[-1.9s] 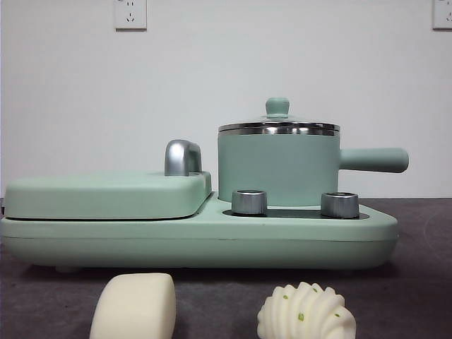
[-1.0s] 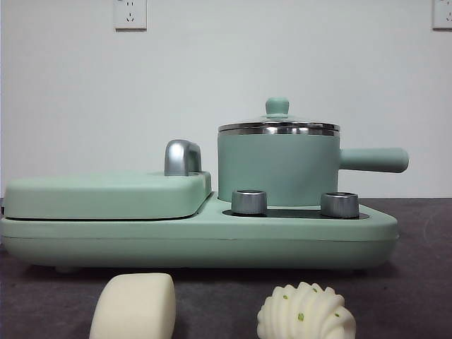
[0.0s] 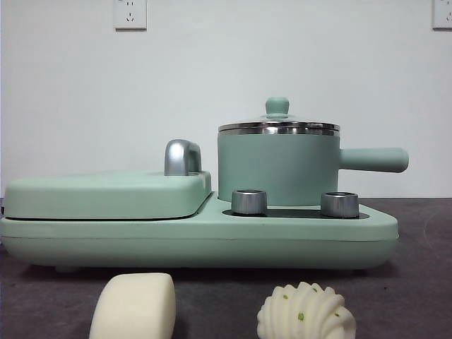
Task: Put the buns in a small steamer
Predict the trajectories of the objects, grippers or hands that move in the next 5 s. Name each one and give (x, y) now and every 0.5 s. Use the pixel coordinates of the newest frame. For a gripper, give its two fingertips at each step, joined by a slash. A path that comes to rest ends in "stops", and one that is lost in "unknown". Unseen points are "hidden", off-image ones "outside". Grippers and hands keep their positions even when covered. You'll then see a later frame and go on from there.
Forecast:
glass lid with green knob: (279, 120) (279, 120) (279, 120) (279, 120) (279, 120) (279, 120) (279, 120) (276, 110) (232, 57) (152, 40) (108, 37)
left gripper: outside (31, 3)/(27, 6) (135, 9)/(112, 23) (245, 36)/(218, 50) (280, 76)/(252, 86) (299, 103)/(274, 111) (293, 107)/(278, 111) (289, 93)/(275, 97) (247, 34)/(233, 38) (173, 15)/(159, 17) (132, 13)/(119, 15)
right gripper: outside (421, 13)/(441, 13) (415, 11)/(439, 13) (413, 8)/(440, 13) (413, 8)/(440, 13) (413, 8)/(440, 13) (413, 8)/(440, 13) (413, 8)/(440, 13) (412, 7)/(439, 13) (363, 4)/(384, 21) (275, 44)/(294, 64)

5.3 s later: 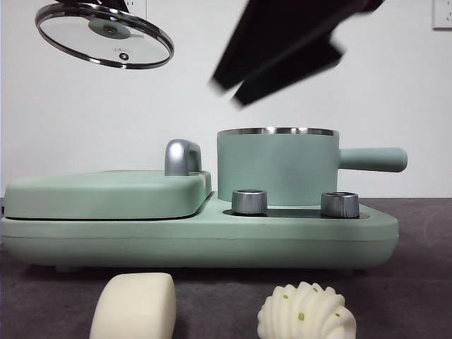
smooth white bun: (133, 312) (134, 312) (140, 295) (177, 194) (245, 31) (273, 52) hidden hidden hidden hidden hidden
right gripper: (218, 85)/(238, 102) (113, 273)/(136, 260) (114, 338)/(144, 308) (166, 215)/(192, 199) (233, 31)/(261, 32) (264, 54)/(284, 50) (257, 117)/(277, 111) (249, 142)/(269, 137) (223, 41)/(251, 54) outside outside

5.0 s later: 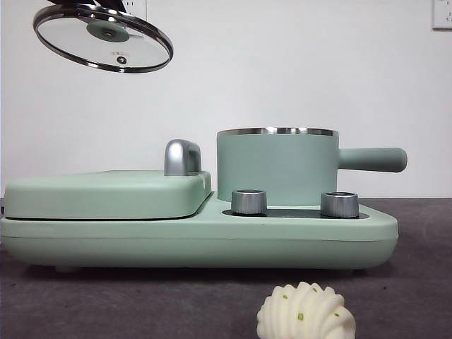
ridged bun with green flecks: (307, 317) (307, 317) (307, 317) (313, 313) (343, 248) (312, 44) (295, 87) (292, 126) (288, 108) (285, 106) hidden
right gripper: outside (299, 136)/(327, 141) (274, 249)/(321, 229) (282, 314)/(321, 293) (324, 242)/(361, 223) (292, 33)/(343, 37) (280, 83)/(313, 82) (278, 124)/(307, 122) (272, 106)/(305, 105) (267, 105)/(301, 104) (258, 135)/(296, 134)

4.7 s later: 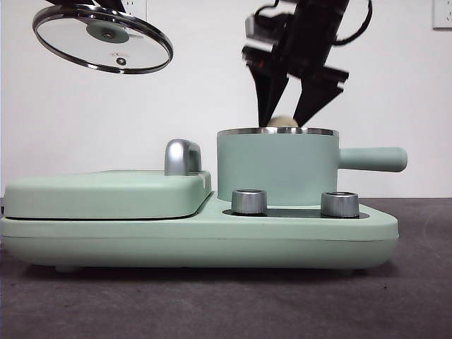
glass lid with green knob: (102, 38) (100, 41) (99, 42) (123, 41) (194, 41) (250, 64) (268, 93) (279, 111) (280, 116) stops
left gripper: (126, 13)/(114, 16) (124, 16)/(111, 19) (123, 18)/(110, 20) (145, 16)/(132, 19) (211, 17)/(198, 21) (264, 41)/(250, 47) (281, 73)/(268, 78) (292, 93)/(279, 97) (293, 98)/(280, 102) (294, 102)/(280, 106) (294, 102)/(280, 106)
right gripper: (263, 129)/(295, 126) (257, 136)/(296, 136) (270, 80)/(315, 91) (321, 33)/(369, 57) (386, 15)/(433, 47) outside outside outside outside outside outside

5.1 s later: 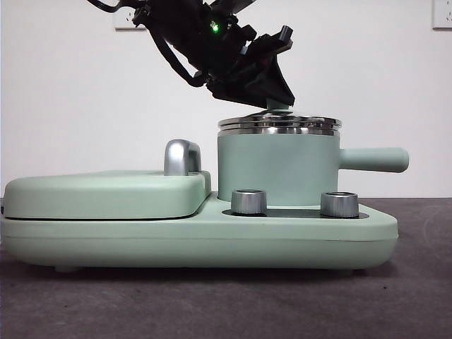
right gripper: outside outside outside outside (428, 1)/(451, 30) (430, 5)/(451, 34) (431, 7)/(451, 36) (432, 8)/(451, 37) (434, 12)/(451, 41) stops

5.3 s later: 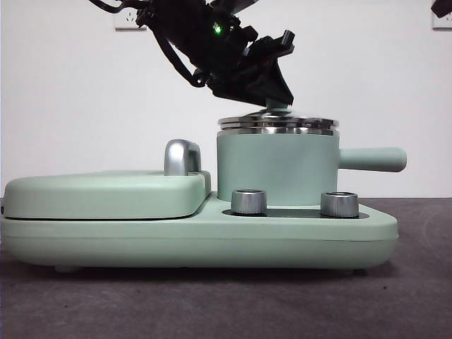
left gripper: (292, 102)/(279, 106) (295, 99)/(281, 104) (292, 104)/(279, 108) (291, 106)/(278, 110) (291, 110)/(266, 113) (263, 67)/(227, 81) (194, 39)/(154, 62) (117, 61)/(79, 83) (74, 83)/(56, 95) (41, 88)/(36, 94) (10, 89)/(6, 96)
right gripper: (435, 14)/(451, 43) (441, 21)/(451, 50) (443, 24)/(451, 54) (444, 25)/(451, 56) (444, 25)/(451, 56) (440, 26)/(451, 57) (393, 33)/(430, 67) (348, 44)/(391, 70) (343, 48)/(360, 59) (345, 45)/(351, 51) (343, 42)/(350, 47)

